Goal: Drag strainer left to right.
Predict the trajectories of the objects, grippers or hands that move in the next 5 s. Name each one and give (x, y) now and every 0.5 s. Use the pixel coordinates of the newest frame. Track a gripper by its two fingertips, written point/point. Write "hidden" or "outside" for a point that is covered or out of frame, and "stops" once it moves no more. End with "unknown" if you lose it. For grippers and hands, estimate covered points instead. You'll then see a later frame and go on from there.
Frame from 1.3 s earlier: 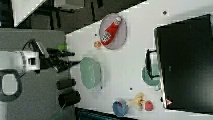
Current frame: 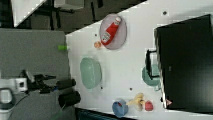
green oval strainer: (91, 73) (91, 73) (91, 73) (91, 73) (92, 73) (95, 74) (102, 73) (112, 71) (121, 69) (126, 69) (127, 69)
black robot gripper: (56, 77)/(59, 88) (70, 73)/(72, 84) (84, 70)/(86, 81) (90, 69)/(91, 80) (95, 68)/(96, 80) (98, 69)/(99, 81) (106, 67)/(108, 80) (119, 65)/(120, 79) (130, 63)/(131, 78) (135, 61)/(137, 77) (122, 61)/(125, 77)

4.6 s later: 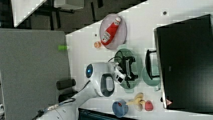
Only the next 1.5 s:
black robot gripper: (135, 61)/(138, 77) (120, 61)/(123, 77) (104, 62)/(108, 78) (78, 72)/(81, 90)

